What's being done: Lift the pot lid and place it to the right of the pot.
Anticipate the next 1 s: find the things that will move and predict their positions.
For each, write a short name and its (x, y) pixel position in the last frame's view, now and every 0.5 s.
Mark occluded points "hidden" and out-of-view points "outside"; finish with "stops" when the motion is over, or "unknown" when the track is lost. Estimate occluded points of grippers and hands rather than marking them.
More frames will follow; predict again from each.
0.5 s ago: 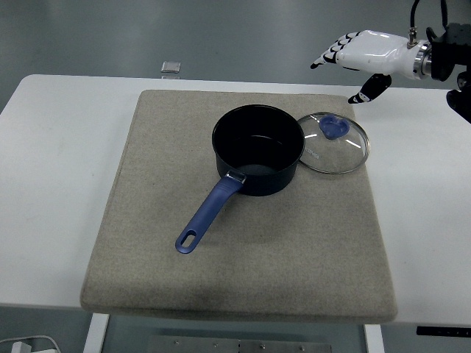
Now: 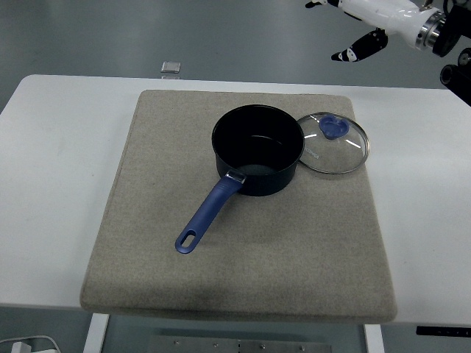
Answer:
robot's right hand: (324, 26) outside outside

